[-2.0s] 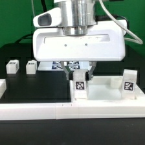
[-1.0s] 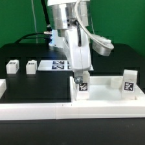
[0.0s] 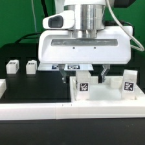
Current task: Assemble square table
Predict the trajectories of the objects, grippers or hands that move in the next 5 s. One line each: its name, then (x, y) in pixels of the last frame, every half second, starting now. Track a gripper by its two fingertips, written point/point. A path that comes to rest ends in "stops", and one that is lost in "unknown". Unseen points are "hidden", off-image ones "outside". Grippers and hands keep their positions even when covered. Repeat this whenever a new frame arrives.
white square tabletop: (106, 93) (106, 93) (106, 93) (106, 93) (105, 92) (104, 91) (103, 93) stops
white tagged table leg: (83, 87) (83, 87) (83, 87) (83, 87) (81, 86) (79, 86) stops
white tagged table leg: (129, 86) (129, 86) (129, 86) (129, 86) (128, 86) (126, 86) stops
gripper: (70, 81)/(98, 82) (74, 82)/(93, 83) (77, 81)/(88, 83) (80, 80)/(84, 84) (81, 80)/(81, 84) (81, 79)/(76, 83) (82, 78)/(73, 85) (92, 65)/(85, 73) (92, 66)/(85, 75) (90, 61)/(100, 67) (73, 67)/(96, 68)

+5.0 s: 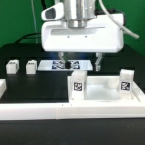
white square tabletop: (103, 93) (103, 93) (103, 93) (103, 93) (102, 93) (102, 93) (98, 92) (82, 87) (73, 83) (63, 81) (71, 83)
white tagged table leg: (79, 86) (79, 86) (79, 86) (79, 86) (78, 86) (78, 86) (77, 85) (76, 82) (84, 76) (84, 72) (99, 70)
white tagged table leg: (126, 86) (126, 86) (126, 86) (126, 86) (125, 86) (125, 86) (122, 84) (110, 75) (100, 67) (82, 63) hidden
gripper: (73, 67)/(96, 68) (61, 71)/(87, 72) (57, 86)/(81, 86) (59, 91)/(78, 91) (67, 91)/(70, 91) (67, 91)/(70, 91) (65, 91)/(67, 91) (54, 90)/(56, 90) (56, 90)/(57, 89) (61, 90)/(61, 90) (69, 91)/(69, 91)

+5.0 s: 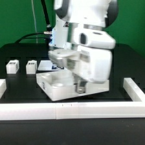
white square tabletop: (71, 83) (69, 84) (69, 86) (70, 88) (71, 90) (89, 89) (96, 88) (93, 89) (93, 90) stops
white tagged table leg: (99, 70) hidden hidden hidden (92, 70) (108, 70) (113, 70) (112, 70) (111, 70) stops
white tagged table leg: hidden (72, 62) (66, 65) (60, 67) (54, 69) (69, 67) (75, 66) (74, 66) (73, 67) (73, 69) (72, 69)
gripper: (69, 91)/(69, 91) (82, 91)/(80, 91) (95, 90)/(92, 90) (98, 91)/(96, 91) (102, 93)/(99, 93) (118, 94)/(115, 94) (125, 93)/(122, 93) (122, 94)/(116, 93) (123, 96)/(99, 91) (122, 97)/(98, 92) (117, 66)/(91, 59)

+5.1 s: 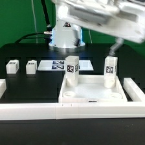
gripper: (107, 57)/(81, 49) (65, 41)/(42, 34) (64, 42)/(46, 35) (43, 53)/(41, 47) (39, 55)/(45, 50) (25, 56)/(40, 54) (23, 57)/(43, 56) (19, 61)/(39, 61) (21, 62)/(41, 61) (21, 63)/(41, 61) (20, 66)/(39, 64)

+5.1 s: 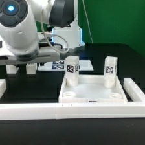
white tagged table leg: (31, 67) (32, 67) (34, 67) (34, 64) (33, 51) (34, 46) (48, 33) (66, 29) (88, 40) (110, 53) (109, 59)
gripper: (20, 66)/(39, 64) (23, 67)/(41, 65) (28, 66)/(38, 66) (29, 66)/(37, 66) (28, 52)/(36, 51) (27, 48)/(36, 46) (40, 33)/(51, 32) (63, 23)/(75, 22) (61, 25)/(74, 25) (107, 46)/(120, 44) (101, 49)/(113, 49)

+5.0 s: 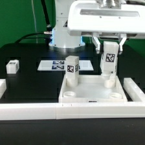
white tagged table leg: (109, 59) (107, 64) (112, 69) (116, 74) (118, 80) (119, 82) (119, 82) stops
gripper: (101, 49)/(113, 49) (101, 56)/(113, 57) (114, 57)/(126, 57) (112, 65)/(124, 65) (113, 72)/(125, 72) (112, 75)/(124, 75) (105, 75)/(130, 75) (104, 75)/(131, 75) (102, 76)/(130, 76) (108, 75)/(134, 75) (114, 75)/(127, 75)

